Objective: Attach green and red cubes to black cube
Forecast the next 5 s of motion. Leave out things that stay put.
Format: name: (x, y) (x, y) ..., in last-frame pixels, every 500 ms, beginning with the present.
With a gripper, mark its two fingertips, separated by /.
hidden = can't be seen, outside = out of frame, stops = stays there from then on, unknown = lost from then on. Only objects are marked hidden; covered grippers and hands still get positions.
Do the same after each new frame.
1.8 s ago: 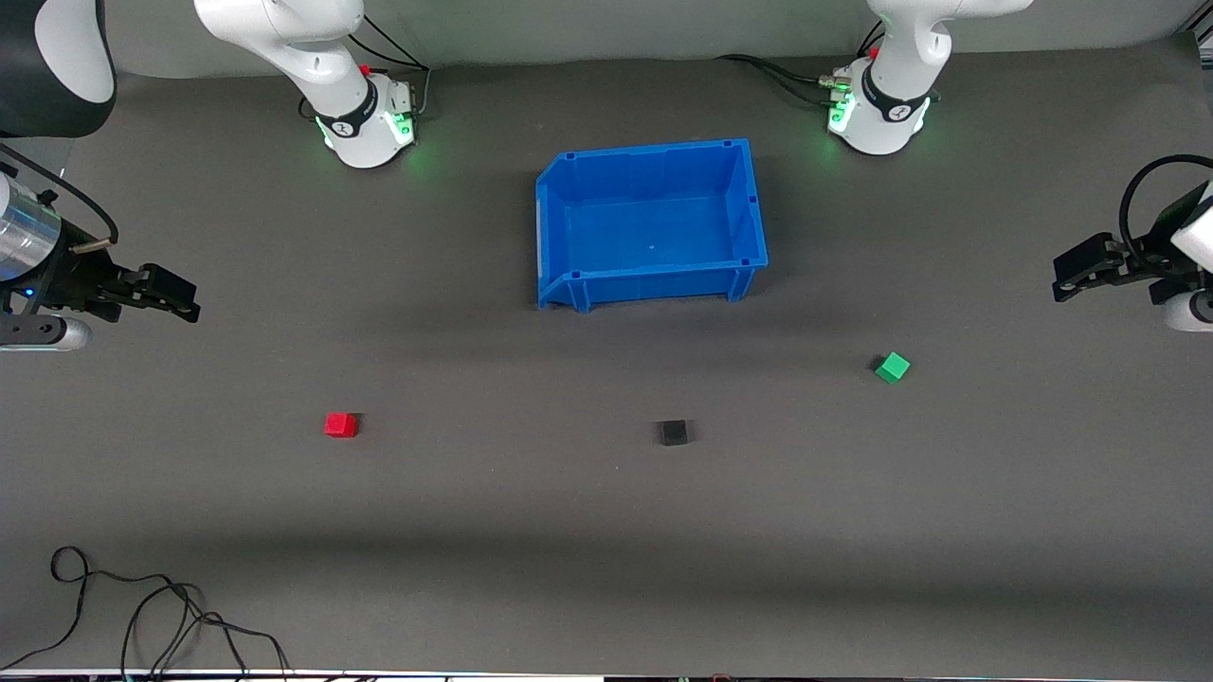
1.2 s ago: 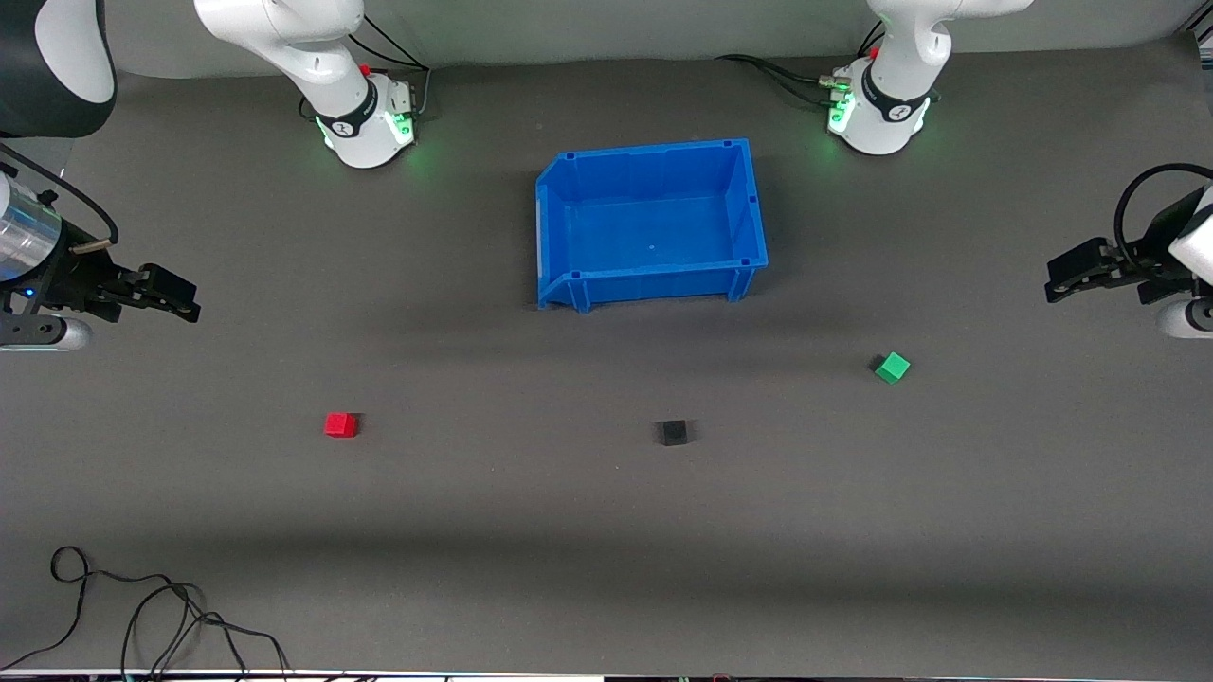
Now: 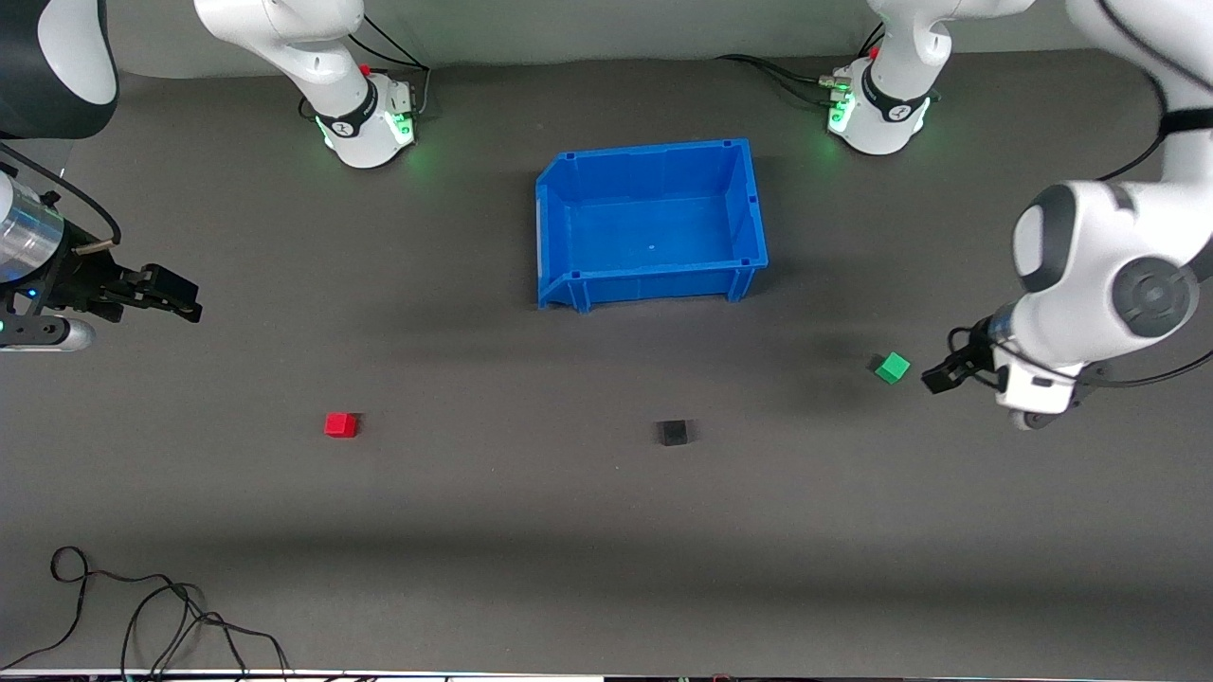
red cube: (341, 424) (341, 424) (341, 424) (341, 424) (341, 424) (341, 424) (342, 424) (346, 424) (395, 438) (474, 439) (551, 437)
green cube: (893, 368) (893, 368) (893, 368) (893, 368) (897, 372) (892, 396) (835, 424) (758, 430) (736, 432) (727, 435) (711, 433)
robot's left gripper: (933, 372)/(978, 339) (912, 385)/(943, 346) (890, 382)/(913, 347) (889, 379)/(904, 354) (893, 377)/(903, 360) (910, 401)/(918, 380) (842, 442)/(841, 419) (769, 437)/(767, 415) (747, 436)/(744, 415) (740, 443)/(736, 422) (726, 441)/(723, 420)
robot's right gripper: (124, 315)/(196, 315) (164, 337)/(230, 337) (248, 390)/(304, 393) (294, 422)/(344, 425) (313, 428)/(360, 431) (319, 430)/(366, 434) (328, 433)/(361, 436) (337, 435)/(356, 437) (388, 440)/(401, 452) (469, 437)/(477, 457) (557, 422)/(560, 443)

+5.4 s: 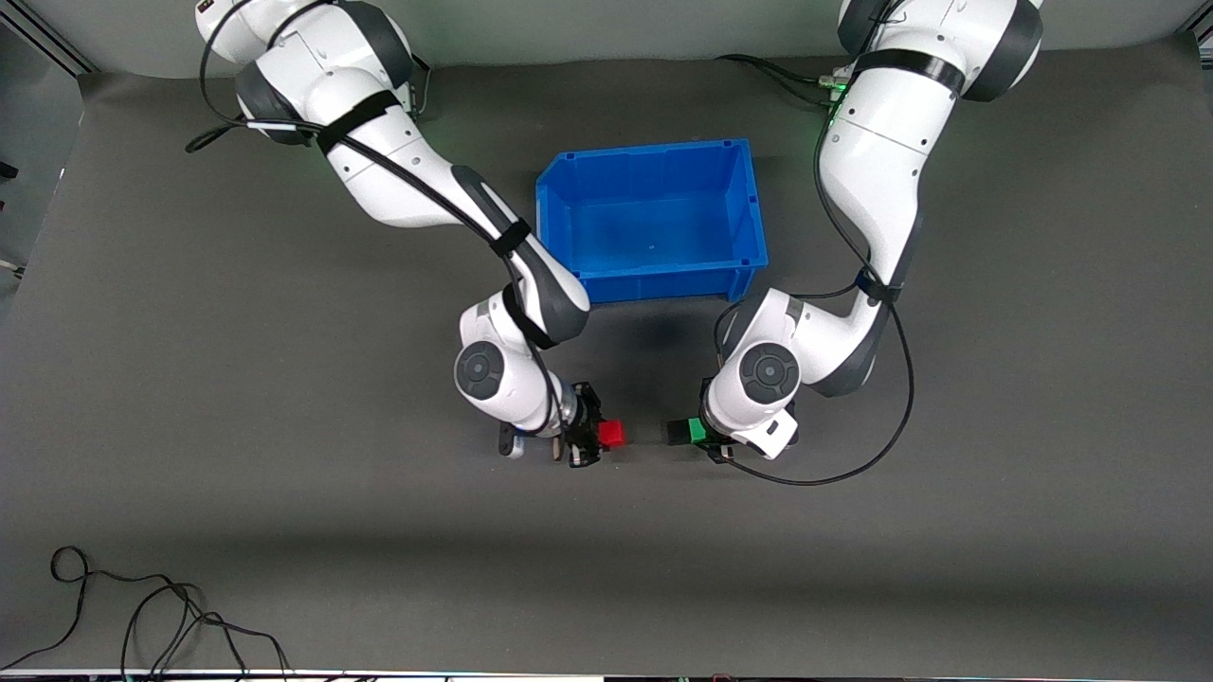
red cube: (610, 434) (621, 436) (632, 438) (641, 439) stops
robot's left gripper: (711, 437)/(708, 416) (699, 437)/(696, 416) (696, 436)/(693, 416) (695, 437)/(692, 416) (695, 439)/(692, 417) (693, 448)/(687, 409) (745, 461)/(746, 405) (847, 421)/(882, 372) (964, 367)/(1026, 346) (1002, 311)/(1079, 313) (1043, 264)/(1126, 266)
robot's right gripper: (605, 427)/(604, 448) (631, 412)/(629, 432) (634, 421)/(632, 442) (634, 433)/(632, 453) (635, 434)/(632, 454) (636, 433)/(634, 453) (636, 432)/(633, 456) (611, 428)/(609, 478) (490, 386)/(507, 445) (256, 307)/(307, 347) (130, 278)/(199, 288)

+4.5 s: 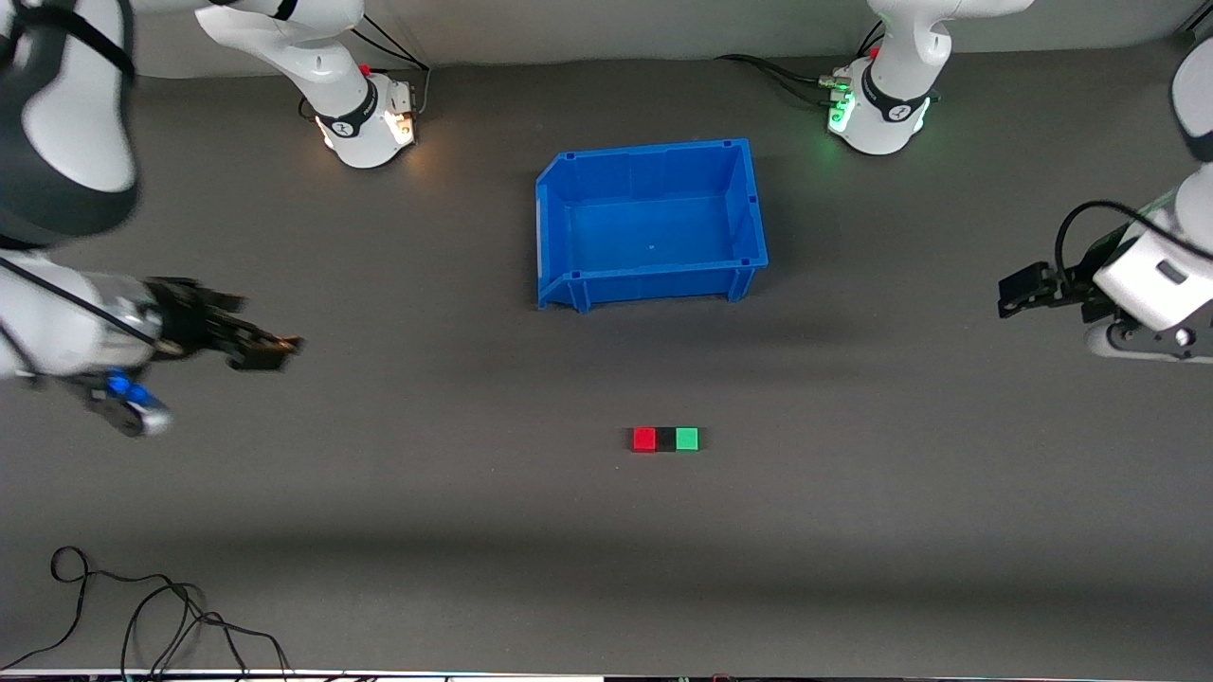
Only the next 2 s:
robot's left gripper: (1003, 310)/(1079, 313) (1044, 264)/(1126, 266) stops
robot's right gripper: (253, 306)/(305, 346) (130, 278)/(198, 288) (118, 305)/(184, 314) stops

